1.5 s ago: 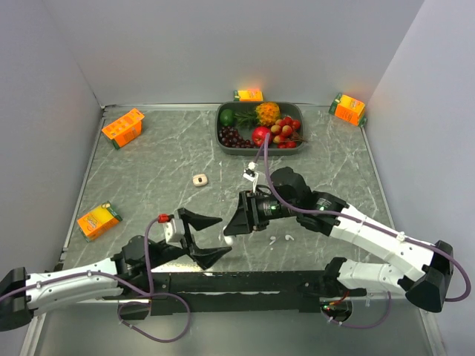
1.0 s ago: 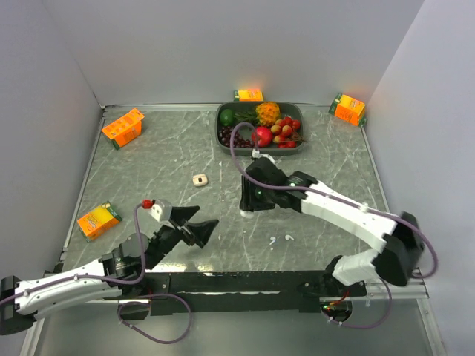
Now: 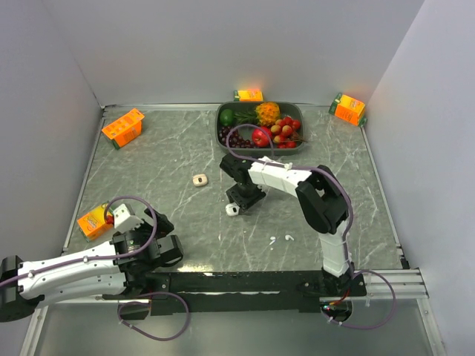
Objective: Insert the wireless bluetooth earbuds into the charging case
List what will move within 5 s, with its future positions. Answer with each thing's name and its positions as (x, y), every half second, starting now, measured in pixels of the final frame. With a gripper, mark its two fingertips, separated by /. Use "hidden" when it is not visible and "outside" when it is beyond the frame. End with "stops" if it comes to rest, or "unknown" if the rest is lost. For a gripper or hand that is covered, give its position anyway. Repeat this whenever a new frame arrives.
white charging case: (232, 210) hidden hidden hidden hidden hidden hidden hidden hidden hidden (242, 224)
robot's left gripper: (142, 232)/(163, 216) (142, 231)/(162, 215) (176, 223)/(198, 213) (227, 214)/(251, 206) (222, 219)/(245, 212) (221, 220)/(244, 213) (220, 218)/(240, 213) (221, 218)/(241, 215) (226, 217)/(241, 215) (226, 223)/(241, 223) (232, 232)/(241, 243)
robot's right gripper: (233, 205)/(241, 213) (230, 205)/(245, 219) (252, 185)/(277, 192) (283, 195)/(307, 192) (288, 195)/(312, 191) (289, 195)/(313, 191) (291, 195)/(315, 190) (292, 195)/(316, 190) (292, 195)/(316, 190) (294, 192)/(319, 188) (285, 191)/(309, 186)

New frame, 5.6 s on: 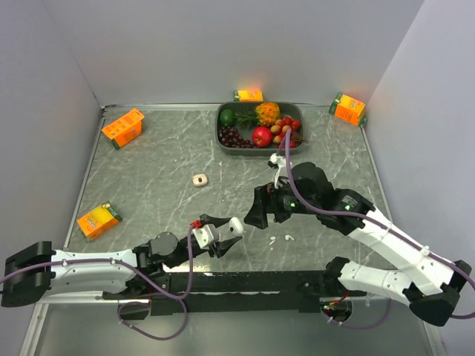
white charging case: (236, 226) hidden hidden (237, 229) (235, 227) (234, 223) (233, 223) (230, 220) (227, 218) (237, 216) (247, 214)
robot's left gripper: (234, 220)/(241, 236) (236, 221)/(243, 237) (236, 221)/(243, 237) (234, 220)/(241, 237) (232, 220)/(240, 236) (229, 218)/(237, 234) (229, 217)/(237, 233) (227, 214)/(235, 230) (224, 212)/(233, 228) (218, 206)/(234, 233) (220, 208)/(232, 233)
robot's right gripper: (245, 219)/(263, 210) (233, 225)/(253, 214) (233, 223)/(253, 212) (233, 221)/(254, 211) (235, 219)/(256, 209) (239, 214)/(260, 205) (233, 218)/(249, 210) (230, 215)/(240, 211) (231, 215)/(235, 214) (236, 213)/(239, 212) (251, 206)/(253, 203)

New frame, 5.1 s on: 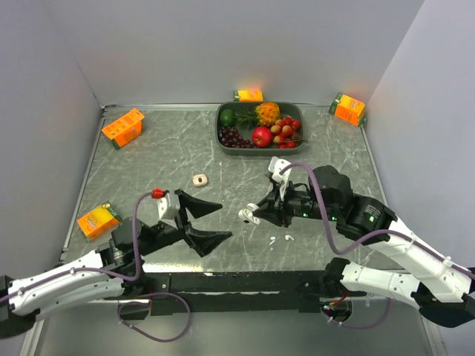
white charging case: (249, 214) (243, 223) (240, 226) (239, 229) (238, 227) (232, 220) (211, 214) (204, 209) (200, 206) stops
robot's left gripper: (222, 206)/(232, 232) (239, 218)/(241, 245) (244, 229)/(243, 249) (244, 233)/(244, 242) (244, 233)/(244, 240) (238, 224)/(239, 231) (218, 217)/(220, 223) (209, 211)/(213, 215) stops
robot's right gripper: (253, 211)/(255, 207) (246, 222)/(246, 218) (242, 224)/(243, 220) (241, 226)/(242, 222) (239, 228)/(242, 217) (246, 204)/(262, 185) (269, 228)/(286, 226) (276, 235)/(286, 237) (268, 236)/(280, 237) (266, 238)/(276, 240) (268, 238)/(275, 239)

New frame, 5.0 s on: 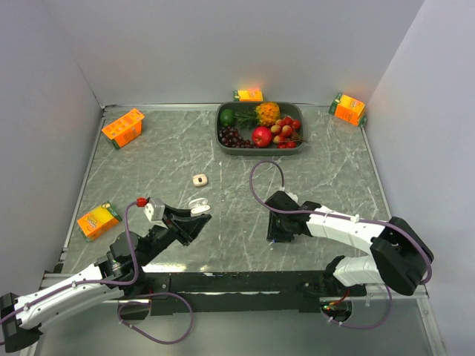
white charging case: (199, 206) (199, 206) (204, 207) (213, 206) (222, 206) stops
white earbud: (272, 240) (272, 240) hidden hidden (260, 184) (242, 196) (235, 199) hidden hidden hidden hidden
robot's left gripper: (206, 210)/(210, 214) (206, 210)/(210, 214) (211, 211)/(215, 216) (221, 211)/(225, 216) (228, 210)/(231, 215) stops
robot's right gripper: (268, 238)/(275, 239) (271, 237)/(275, 237) (270, 201)/(274, 201) (272, 184)/(276, 182) (257, 186)/(261, 184) (241, 198)/(245, 195) (233, 200)/(237, 198) (231, 201)/(236, 198) (229, 203)/(233, 201) stops

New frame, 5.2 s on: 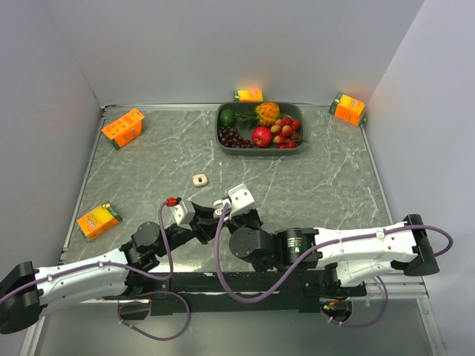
white charging case: (221, 208) (222, 208) (222, 207) (222, 206) (219, 205) (215, 206) (212, 208) stops
robot's left gripper: (228, 210)/(232, 216) (229, 211)/(233, 217) (229, 211)/(233, 217) (229, 210)/(233, 216) (227, 207)/(231, 213) (220, 209)/(223, 215) (217, 212)/(221, 218) stops
robot's right gripper: (229, 205)/(233, 202) (229, 205)/(233, 203) (228, 206)/(234, 203) (219, 210)/(236, 200) (259, 187)/(284, 179) (280, 235)/(298, 232) (277, 238)/(293, 236) (281, 237)/(294, 236) stops

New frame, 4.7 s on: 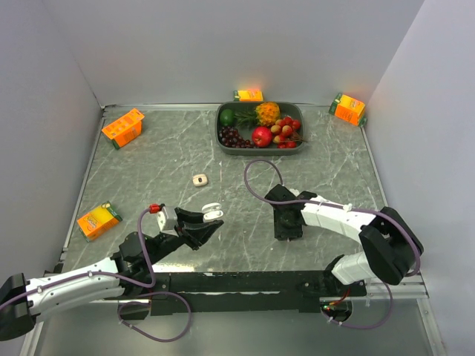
white charging case: (212, 211) (212, 211) (211, 211) (211, 212) (212, 212) (212, 213) (213, 214) (213, 213) (212, 212) (215, 205) (220, 197)
white earbud: (217, 214) (217, 214) (216, 214) (216, 214) (217, 214) (218, 215) (218, 216) (219, 216) (217, 214) (220, 207) (225, 199)
robot's left gripper: (219, 214)/(223, 220) (219, 214)/(222, 220) (219, 214)/(222, 220) (219, 214)/(222, 220) (219, 215)/(222, 221) (220, 216)/(223, 222) (220, 216)/(223, 222) (221, 217)/(224, 223) (218, 215)/(222, 221) (223, 211)/(227, 217) (227, 200)/(231, 205)
robot's right gripper: (279, 238)/(289, 238) (280, 236)/(290, 237) (284, 233)/(291, 233) (285, 232)/(292, 232) (284, 232)/(292, 232) (282, 232)/(292, 233) (283, 233)/(290, 233) (285, 235)/(285, 235) (279, 204)/(279, 204) (262, 182)/(263, 181) (235, 188)/(236, 188)

